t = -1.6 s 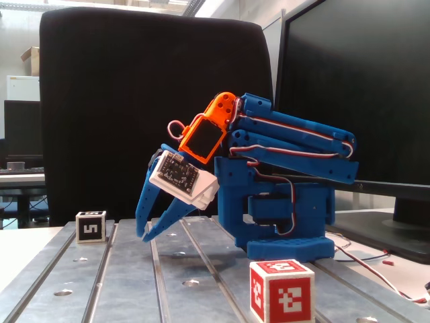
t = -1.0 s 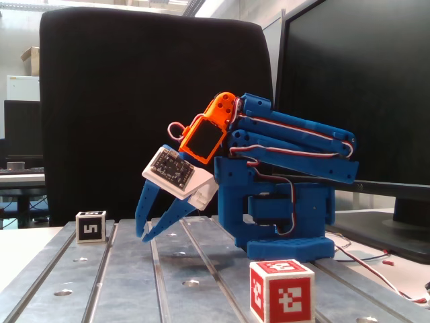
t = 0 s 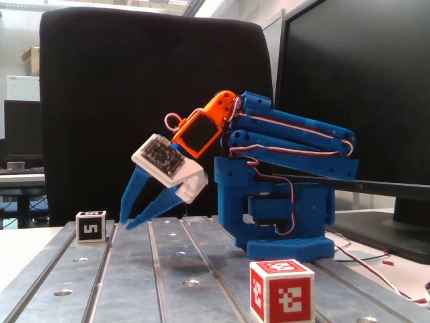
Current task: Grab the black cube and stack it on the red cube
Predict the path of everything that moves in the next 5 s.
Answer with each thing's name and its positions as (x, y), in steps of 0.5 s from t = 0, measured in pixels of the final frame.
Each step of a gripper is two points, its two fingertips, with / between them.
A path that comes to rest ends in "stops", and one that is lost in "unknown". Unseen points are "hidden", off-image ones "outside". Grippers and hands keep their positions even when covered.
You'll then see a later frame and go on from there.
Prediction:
gripper: (123, 223)/(123, 223) (120, 203)/(120, 203) (106, 197)/(106, 197) (98, 201)/(98, 201) (101, 205)/(86, 206) (107, 209)/(64, 214) (113, 220)/(70, 227) (112, 233)/(69, 239) (114, 240)/(71, 248) (110, 228)/(67, 236) (113, 234)/(70, 244)

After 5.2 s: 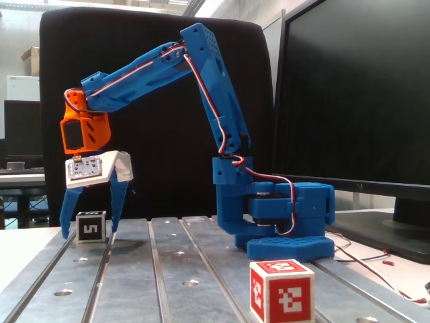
black cube with white markers: (91, 227) (95, 227) (92, 227) (92, 227) (92, 226) (78, 228) (49, 210) (31, 194) (47, 194) (107, 197) (191, 201)
gripper: (113, 234)/(70, 244) (112, 235)/(83, 241) (107, 233)/(78, 238) (108, 233)/(78, 239) (108, 233)/(82, 238) (102, 236)/(75, 242) (77, 220)/(46, 227) (42, 201)/(2, 206) (56, 211)/(13, 221) (81, 218)/(34, 230) (153, 221)/(126, 236)

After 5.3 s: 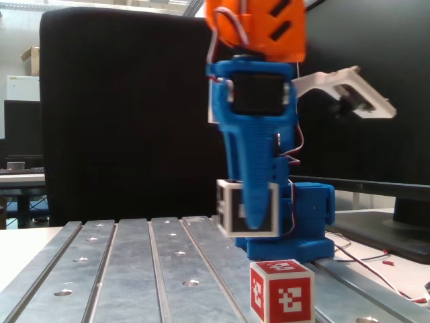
black cube with white markers: (248, 208) (282, 220) (276, 229) (275, 236) (275, 238) (276, 238) (277, 239) (282, 241) stops
gripper: (189, 225)/(173, 239) (210, 237)/(202, 254) (209, 245)/(200, 262) (207, 254)/(198, 272) (210, 256)/(200, 274) (209, 256)/(199, 274) (209, 256)/(198, 274) (211, 260)/(200, 279) (215, 260)/(204, 279) (215, 260)/(204, 279) (214, 260)/(201, 284)

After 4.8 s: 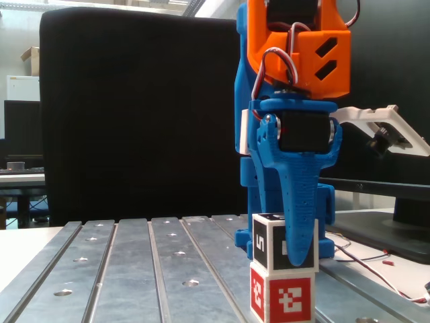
gripper: (215, 260)/(204, 280) (213, 259)/(200, 283) (215, 250)/(200, 282) (204, 214)/(184, 236) (155, 196)/(107, 211) (105, 194)/(47, 197) (102, 194)/(62, 194) (95, 192)/(88, 191) (106, 204)/(100, 201) (109, 202)/(105, 199) (116, 212)/(112, 209)

